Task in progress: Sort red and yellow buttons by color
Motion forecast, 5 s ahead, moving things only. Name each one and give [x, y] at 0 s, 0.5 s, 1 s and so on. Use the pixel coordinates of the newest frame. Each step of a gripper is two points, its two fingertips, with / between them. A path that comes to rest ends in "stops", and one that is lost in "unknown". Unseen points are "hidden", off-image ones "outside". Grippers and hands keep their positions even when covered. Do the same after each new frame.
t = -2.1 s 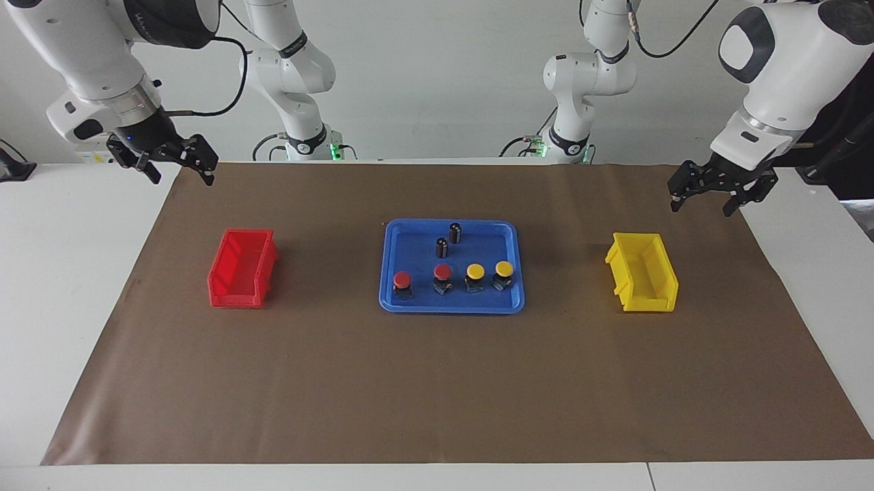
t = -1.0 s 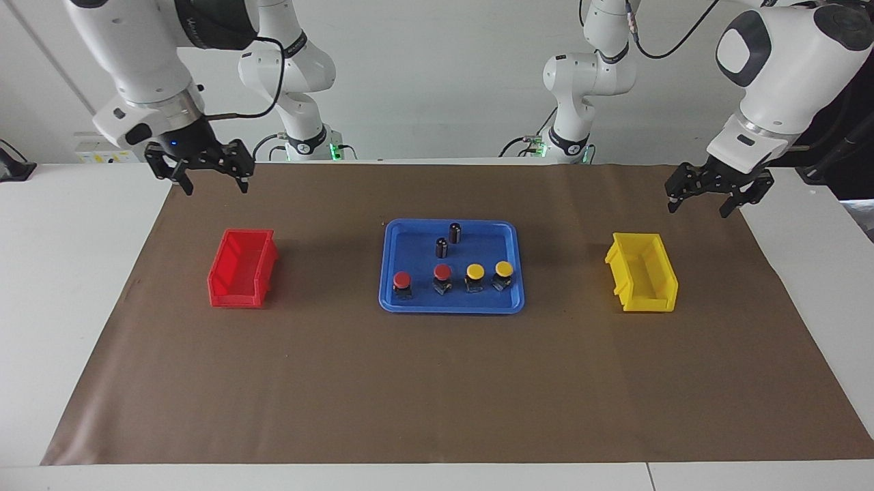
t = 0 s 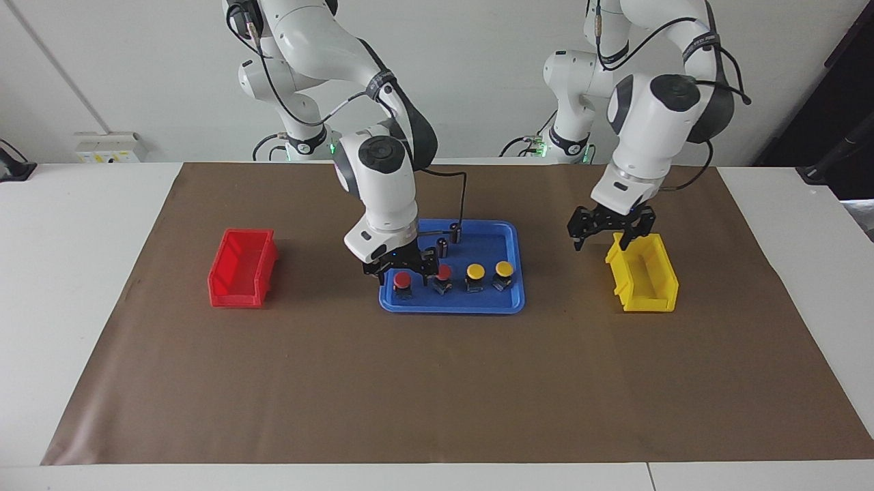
red button: [402, 284] [402, 284] [355, 273] [280, 256] [229, 247] [244, 251] stops
yellow button: [503, 276] [503, 276] [503, 276] [504, 276] [505, 274] [516, 265] [578, 267] [614, 268] [634, 263] [642, 257] [645, 255]
robot's left gripper: [577, 249]/[618, 248] [501, 270]/[539, 267] [489, 268]/[525, 266] [494, 272]/[521, 270] [499, 275]/[515, 273] [511, 262]/[528, 260] [575, 262]/[593, 261] [612, 264]/[631, 263] [647, 259]/[664, 256] [654, 252]/[667, 244] [654, 253]/[665, 244]
robot's right gripper: [384, 284]/[423, 284] [387, 283]/[419, 283] [392, 282]/[408, 282] [267, 241]/[287, 239] [219, 249]/[237, 247] [234, 250]/[251, 247] [234, 255]/[251, 252] [229, 254]/[254, 249] [264, 237]/[293, 233] [417, 253]/[445, 253] [436, 271]/[462, 271]

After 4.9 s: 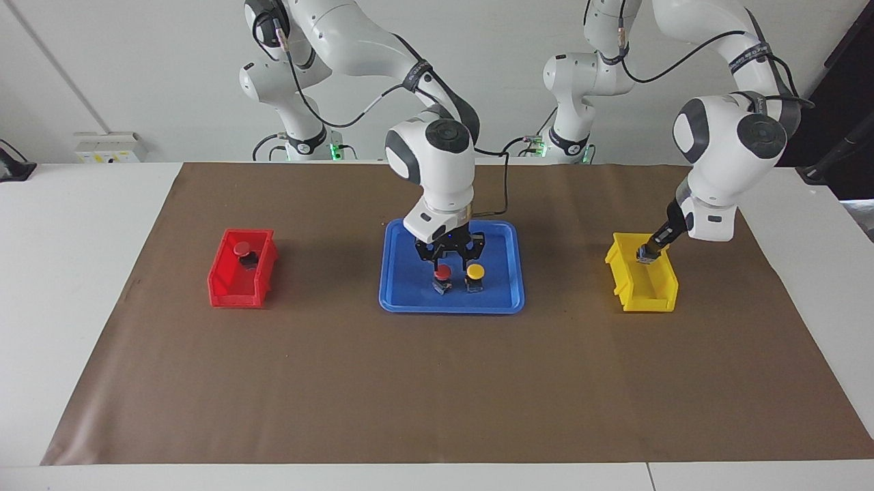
red button: [442, 278] [442, 278] [442, 278] [332, 274] [231, 271] [226, 275] [235, 278] stops
yellow button: [474, 277] [474, 277] [474, 277] [474, 277] [474, 277] [474, 277] [474, 277] [474, 277] [474, 277] [476, 277] [517, 270]
robot's left gripper: [654, 251]/[666, 242] [650, 257]/[659, 247] [642, 259]/[651, 250] [640, 259]/[649, 250] [639, 260]/[653, 247] [654, 259]/[679, 239] [560, 246]/[596, 240] [472, 276]/[509, 278] [462, 280]/[497, 283] [467, 279]/[486, 280] [510, 268]/[528, 268]
robot's right gripper: [437, 269]/[463, 269] [431, 275]/[457, 274] [434, 277]/[450, 276] [367, 267]/[387, 267] [213, 272]/[233, 269] [212, 274]/[231, 270] [224, 277]/[242, 273] [226, 279]/[250, 274] [187, 244]/[232, 236] [166, 182]/[217, 177] [153, 189]/[203, 185]

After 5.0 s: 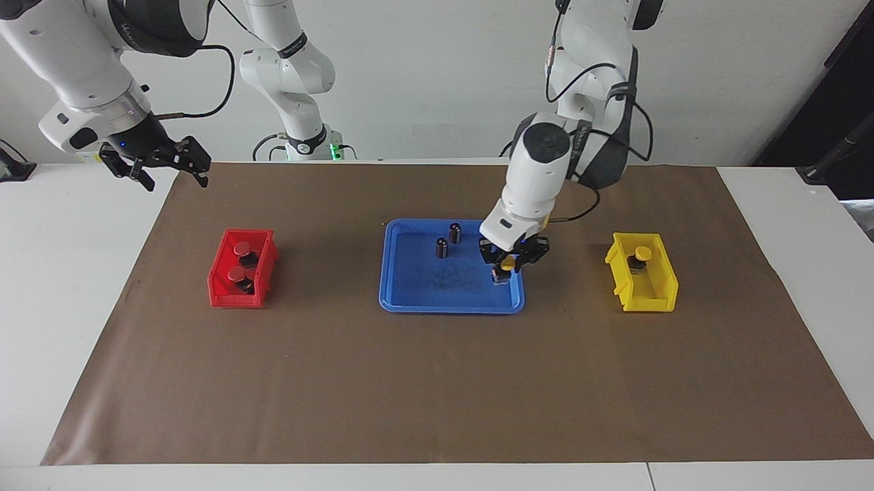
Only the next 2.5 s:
yellow button: [504, 270] [645, 265] [658, 276] [651, 282] stops
robot's left gripper: [498, 271]/[515, 271] [655, 261]/[674, 261] [660, 275]/[678, 276] [649, 281]/[667, 283] [644, 285]/[663, 287] [653, 269]/[696, 274]

